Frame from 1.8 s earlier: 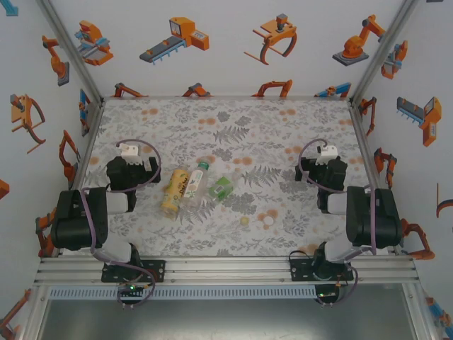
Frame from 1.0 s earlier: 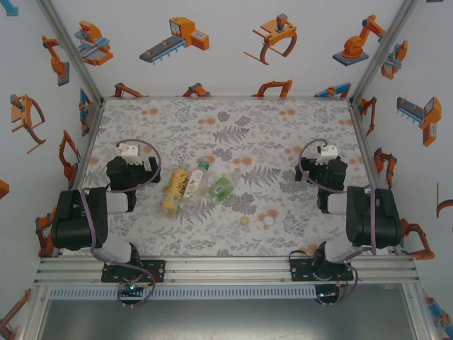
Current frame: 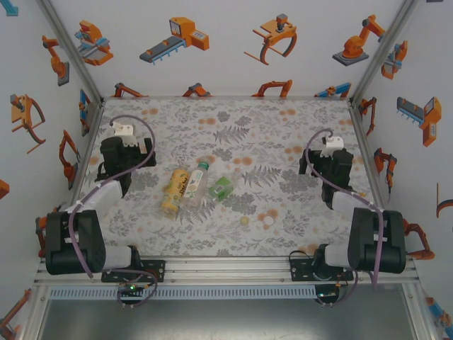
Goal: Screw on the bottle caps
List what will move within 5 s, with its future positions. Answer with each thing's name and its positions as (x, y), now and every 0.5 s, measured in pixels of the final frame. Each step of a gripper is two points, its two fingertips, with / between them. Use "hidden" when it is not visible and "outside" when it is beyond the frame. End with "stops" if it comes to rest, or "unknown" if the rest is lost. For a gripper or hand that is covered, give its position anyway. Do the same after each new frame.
clear bottle with green label: (224, 186) (224, 186) (224, 186) (224, 186) (224, 186) (224, 186) (225, 185) (227, 176) (226, 149) (210, 143) (201, 144)
robot's left gripper: (130, 144)/(153, 143) (163, 144)/(188, 145) (198, 163)/(222, 169) (223, 171)/(245, 177) (220, 182)/(239, 189) (220, 189)/(236, 195) (223, 189)/(235, 193) (229, 180)/(240, 184) (221, 150)/(232, 155) (203, 140)/(214, 144) (197, 142)/(209, 145)
robot's right gripper: (304, 151)/(327, 151) (305, 155)/(324, 159) (305, 163)/(324, 169) (306, 163)/(325, 169) (305, 164)/(324, 169) (304, 165)/(323, 170) (304, 164)/(323, 169) (302, 167)/(319, 173) (277, 174)/(294, 178) (273, 195)/(290, 198) (280, 206)/(295, 211)

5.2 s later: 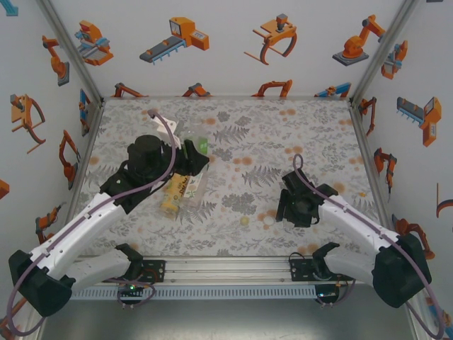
white bottle cap: (289, 224) (289, 224) (289, 224) (289, 224) (289, 224) (289, 224) (289, 224) (289, 224) (289, 224) hidden (258, 190)
robot's right gripper: (282, 209)/(296, 213) (284, 209)/(296, 213) (285, 209)/(295, 212) (285, 209)/(296, 212) (286, 211)/(296, 214) (286, 210)/(297, 213) (286, 207)/(296, 211) (285, 209)/(295, 213) (286, 211)/(293, 214) (287, 205)/(291, 207) (259, 179)/(262, 181)

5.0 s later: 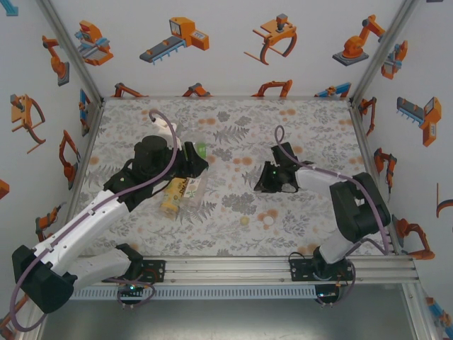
clear bottle with green label: (196, 149) (196, 149) (198, 149) (201, 149) (202, 149) (202, 148) (201, 148) (200, 148) (205, 153) (218, 177) (218, 183)
robot's left gripper: (192, 150)/(204, 151) (192, 151)/(204, 152) (192, 151)/(204, 152) (196, 152)/(207, 152) (198, 152)/(209, 152) (198, 151)/(209, 151) (198, 151)/(208, 151) (197, 152)/(208, 151) (200, 154)/(211, 158) (220, 172)/(225, 184) (221, 176)/(223, 192)
robot's right gripper: (258, 179)/(262, 180) (261, 180)/(266, 184) (260, 172)/(269, 176) (257, 180)/(267, 180) (255, 182)/(264, 182) (254, 182)/(263, 182) (254, 182)/(263, 181) (254, 181)/(262, 181) (254, 175)/(263, 174) (253, 158)/(261, 156) (251, 163)/(257, 156)

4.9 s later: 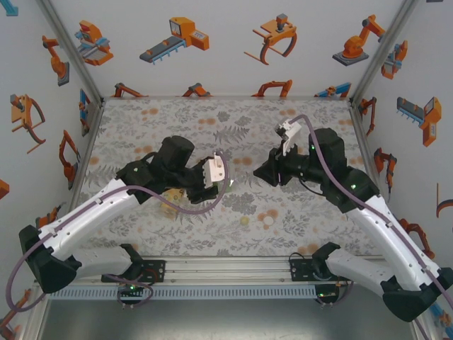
clear bottle with green label: (218, 183) (219, 180) (223, 179) (224, 181) (225, 184) (225, 184) (226, 183) (227, 180) stops
robot's left gripper: (222, 177)/(224, 192) (222, 172)/(224, 188) (227, 172)/(228, 187) (228, 173)/(229, 189) (228, 176)/(228, 192) (229, 178)/(230, 194) (227, 176)/(229, 192) (225, 175)/(227, 190) (232, 168)/(235, 183) (233, 171)/(235, 186) (233, 173)/(235, 189)
robot's right gripper: (254, 159)/(260, 154) (246, 167)/(250, 158) (246, 171)/(248, 160) (245, 175)/(246, 163) (244, 179)/(245, 168) (245, 178)/(246, 168) (244, 162)/(249, 163) (245, 160)/(250, 167) (246, 144)/(259, 146) (249, 174)/(252, 152) (246, 173)/(246, 157)

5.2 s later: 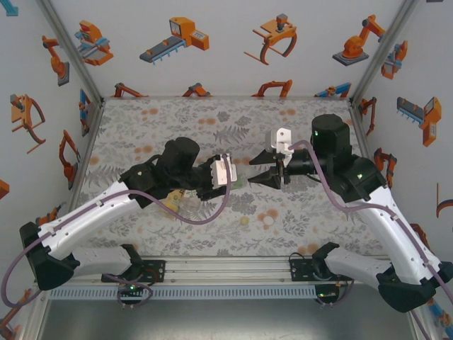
clear bottle with green label: (230, 179) (231, 180) (231, 181) (232, 181) (231, 182) (235, 184) stops
white bottle cap: (252, 172) (251, 175) (251, 177) (250, 180) (251, 178) (254, 178) (255, 179) (252, 180) (253, 181) (254, 184) (255, 184)
robot's right gripper: (246, 174)/(246, 158) (246, 174)/(247, 162) (247, 160)/(251, 156) (255, 165)/(259, 172) (254, 152)/(264, 156) (252, 178)/(256, 160) (247, 182)/(249, 168) (246, 179)/(247, 169) (250, 169)/(254, 164) (259, 172)/(263, 179) (258, 166)/(266, 175)

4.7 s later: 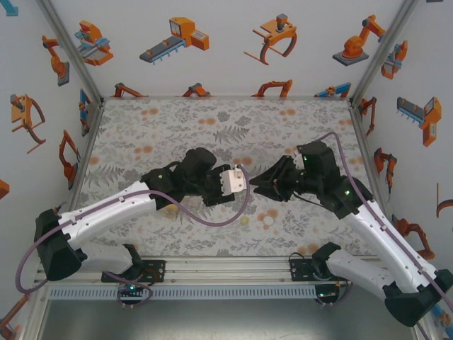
white bottle cap: (254, 186) (255, 183) (256, 185) (257, 187) (256, 187) (255, 186) (253, 185) (250, 182) (248, 179) stops
robot's left gripper: (235, 181)/(237, 196) (238, 180)/(240, 195) (239, 185)/(240, 200) (238, 185)/(238, 201) (237, 185)/(238, 200) (236, 183)/(237, 198) (234, 182)/(236, 196) (238, 179)/(240, 194) (247, 177)/(248, 194) (249, 183)/(242, 203) (250, 186)/(242, 205)
robot's right gripper: (258, 172)/(262, 179) (259, 164)/(268, 170) (258, 183)/(264, 168) (251, 192)/(253, 174) (250, 187)/(251, 176) (253, 173)/(258, 169) (258, 173)/(262, 180) (265, 158)/(274, 164) (271, 149)/(278, 135) (275, 162)/(274, 133) (266, 169)/(257, 141)

